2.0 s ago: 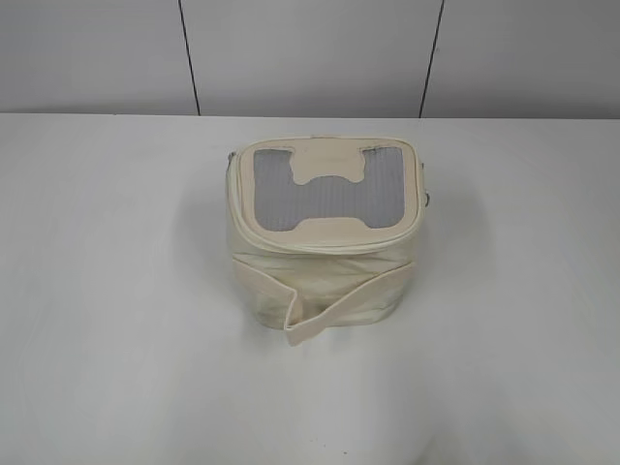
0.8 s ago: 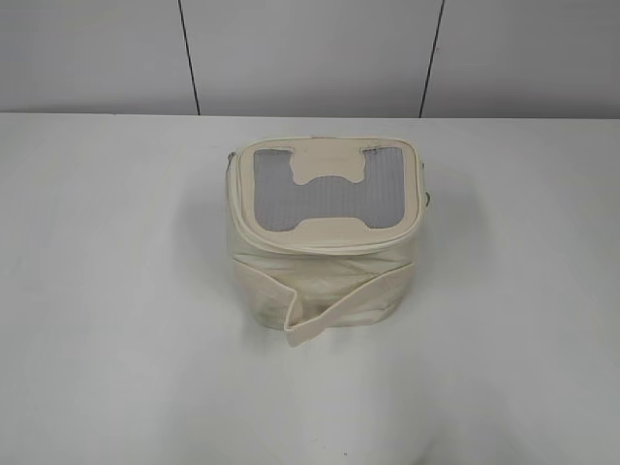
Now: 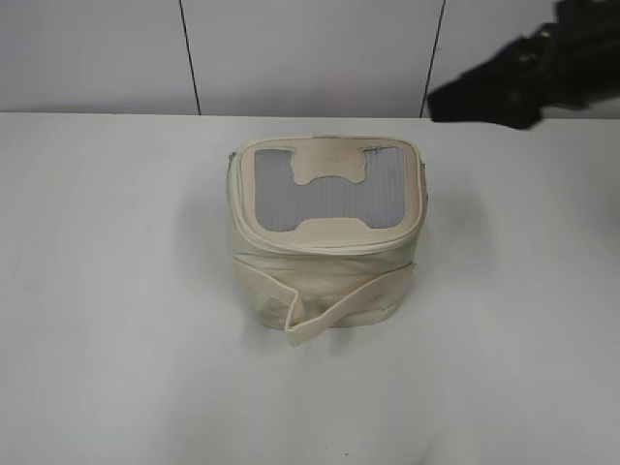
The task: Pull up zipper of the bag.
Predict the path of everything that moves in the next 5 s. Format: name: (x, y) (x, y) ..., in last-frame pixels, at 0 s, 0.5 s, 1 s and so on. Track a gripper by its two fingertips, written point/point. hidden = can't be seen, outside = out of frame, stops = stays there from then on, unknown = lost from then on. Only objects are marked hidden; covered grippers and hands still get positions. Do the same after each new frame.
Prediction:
robot's left gripper: outside outside outside outside (149, 170)/(176, 191) (197, 161)/(226, 188) (204, 179)/(225, 193) (210, 186)/(210, 186) (210, 175)/(210, 175) (217, 197)/(217, 197) (212, 196)/(229, 209)
robot's right gripper: (426, 103)/(452, 87) (291, 98)/(303, 91) (267, 154)/(277, 147) (270, 154)/(272, 153) stops

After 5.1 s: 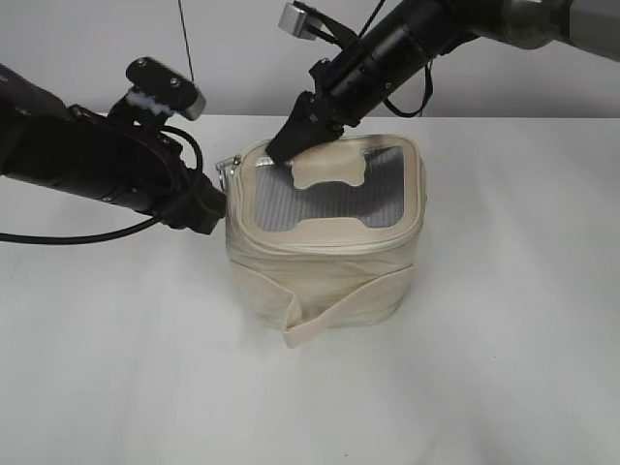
metal zipper pull with ring: (225, 172) (226, 170) (224, 165) (220, 162) (215, 164) (220, 168) (224, 171) (227, 170) (231, 166) (221, 165) (213, 177)
robot's left gripper: (212, 195)/(229, 208) (209, 186)/(229, 196) (206, 181)/(227, 190) (214, 184)/(214, 184) (193, 204)/(193, 204) (184, 241)/(184, 241) (156, 248)/(157, 249) (188, 171)/(220, 192) (206, 161)/(232, 179) (229, 169)/(229, 169) (194, 187)/(194, 187)

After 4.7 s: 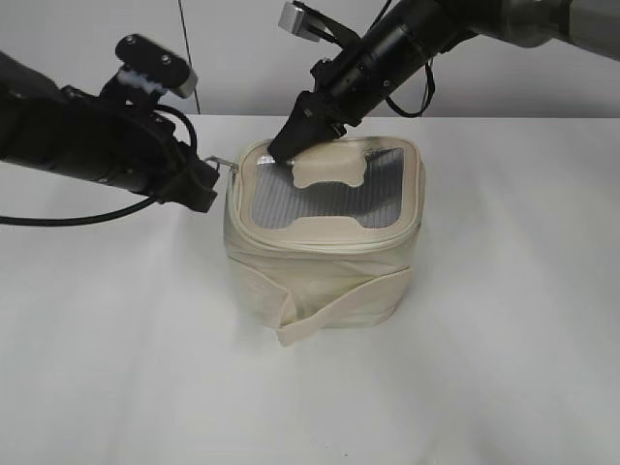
cream fabric bag with mesh lid: (323, 232) (321, 234) (317, 237) stops
metal zipper pull with ring: (218, 165) (211, 184) (200, 192) (192, 185) (216, 152) (211, 176) (207, 201) (203, 227) (214, 257) (266, 265) (329, 283)
robot's left gripper: (213, 180)/(213, 180) (200, 195)/(200, 195) (188, 238)/(188, 238) (180, 190)/(180, 190) (216, 136)/(216, 136) (252, 168)/(252, 168) (197, 195)/(197, 195) (189, 240)/(189, 240) (185, 271)/(185, 271) (274, 295)/(275, 296) (315, 307)/(321, 313)

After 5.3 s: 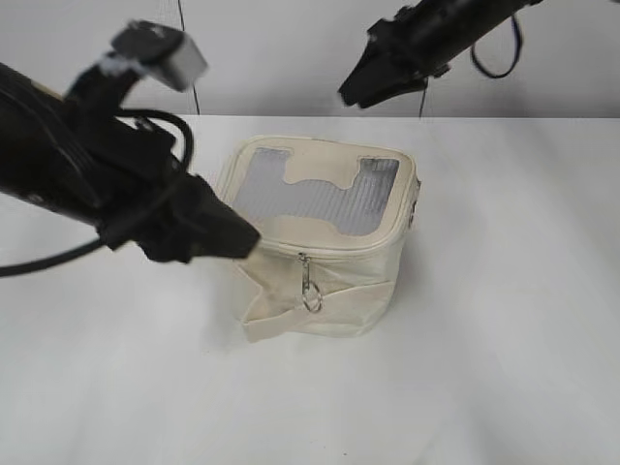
cream fabric bag with mesh lid: (314, 235) (314, 235) (314, 235) (319, 232) (325, 230) (324, 230) (317, 223) (314, 219) stops
metal zipper pull with ring: (310, 287) (310, 287) (310, 287) (329, 278) (349, 268) (348, 268) (347, 256) (347, 250) stops
robot's left gripper: (227, 227)/(247, 244) (309, 76)/(329, 89) (365, 120)/(379, 140) (370, 151)/(374, 156) (369, 140)/(370, 141) (369, 140)/(370, 141) (363, 136)/(364, 137) (357, 130)/(359, 131) stops
robot's right gripper: (358, 92)/(371, 97) (458, 127)/(472, 132) (448, 189)/(474, 195) (446, 191)/(473, 197) (447, 212)/(473, 214) (428, 207)/(451, 205) (402, 192)/(425, 187) (398, 189)/(398, 189) (408, 206)/(411, 205) (400, 195)/(423, 186) (389, 177)/(409, 168)

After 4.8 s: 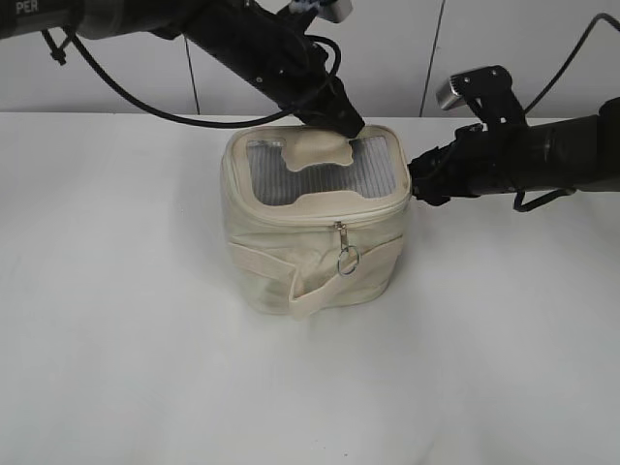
cream fabric bag with mesh lid: (315, 219) (311, 217) (316, 217) (323, 211) (330, 203) (331, 204) (327, 212) stops
metal zipper pull with ring: (347, 251) (344, 248) (340, 256) (353, 248) (372, 236) (375, 241) (363, 254) (358, 258) stops
robot's left gripper: (357, 131)/(359, 132) (355, 128)/(357, 130) (363, 131)/(365, 132) (368, 130)/(369, 131) (361, 107)/(362, 107) (357, 121)/(358, 122) (358, 132)/(359, 133) stops
robot's right gripper: (396, 179)/(417, 170) (396, 165)/(398, 165) (415, 201)/(416, 201) (419, 240)/(419, 240) (434, 253)/(434, 253) (434, 214)/(461, 198) (437, 204)/(461, 189) (426, 210)/(448, 198) (415, 202)/(435, 192) (416, 192)/(416, 192) (444, 205)/(445, 205)

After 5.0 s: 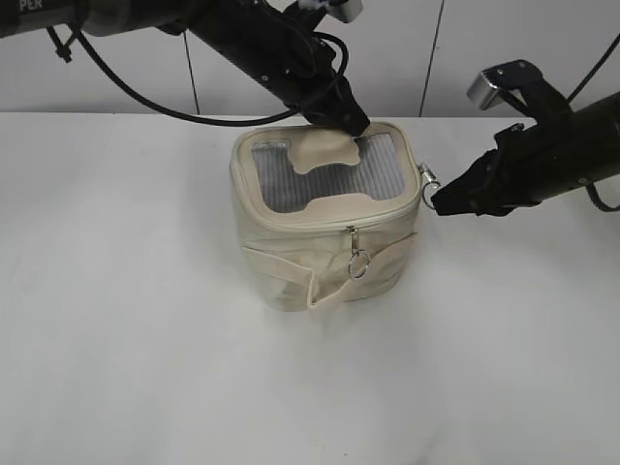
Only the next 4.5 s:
metal zipper pull with ring: (358, 256) (359, 258) (350, 258) (340, 258) stops
metal zipper pull with ring: (430, 188) (434, 234) (398, 243) (362, 252) (349, 256) stops
robot's left gripper: (361, 129)/(362, 130) (362, 126)/(364, 127) (371, 127)/(372, 128) (361, 118)/(378, 124) (273, 88)/(292, 93) outside outside stops
robot's right gripper: (444, 205)/(445, 205) (452, 257)/(453, 257) (343, 279)/(344, 278) (368, 278)/(391, 271) (494, 282)/(528, 278) outside outside stops

